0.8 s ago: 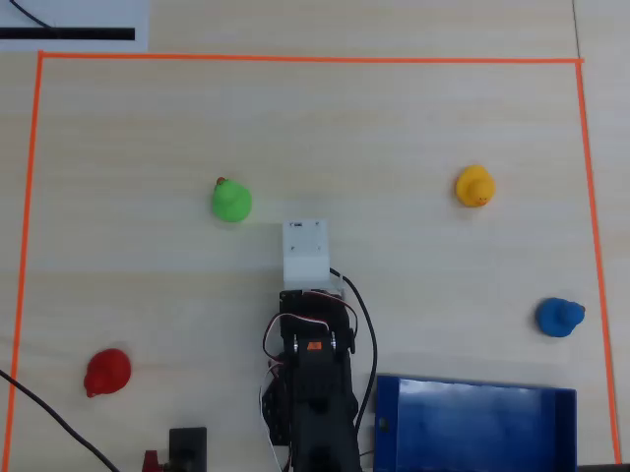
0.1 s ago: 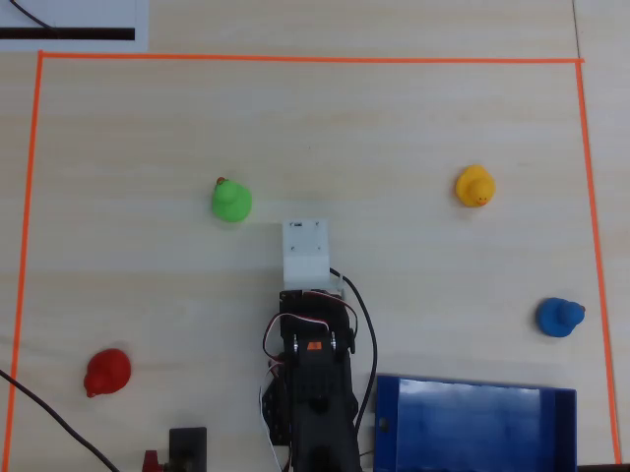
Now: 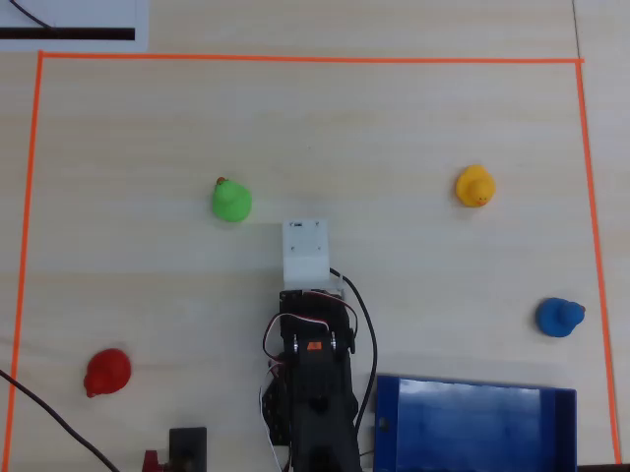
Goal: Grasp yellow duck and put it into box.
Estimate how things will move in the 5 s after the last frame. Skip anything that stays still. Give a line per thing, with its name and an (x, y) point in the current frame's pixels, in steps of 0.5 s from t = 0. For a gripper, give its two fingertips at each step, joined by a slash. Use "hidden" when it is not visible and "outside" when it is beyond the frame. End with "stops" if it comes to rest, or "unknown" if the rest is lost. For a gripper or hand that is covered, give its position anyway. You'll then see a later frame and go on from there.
yellow duck: (475, 186) (475, 186) (475, 186) (475, 186) (475, 186) (475, 186) (475, 186) (475, 186) (477, 183) (480, 181) (484, 160)
gripper: (308, 294)/(305, 294) (308, 294)/(305, 294) (308, 294)/(305, 294) (308, 294)/(305, 294) (308, 294)/(305, 294) (313, 269)/(313, 269) (368, 180)/(357, 175) (457, 195)/(434, 172) (471, 205)/(451, 179) (492, 192)/(472, 165) (484, 197)/(465, 172)

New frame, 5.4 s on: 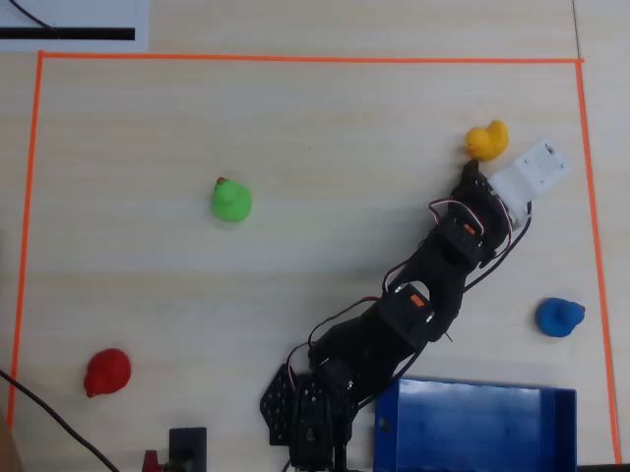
yellow duck: (487, 141) (491, 136) (497, 144) (509, 165) (508, 235) (503, 365) (500, 443) hidden (460, 416) stops
gripper: (498, 191)/(479, 165) (501, 159)/(481, 133) (499, 144)/(483, 124) (519, 149)/(516, 142) (544, 278)/(542, 271) (498, 449)/(501, 441) (481, 447)/(489, 424) (483, 441)/(493, 413) (463, 256)/(463, 256) (305, 277)/(305, 277) (302, 294)/(302, 294)

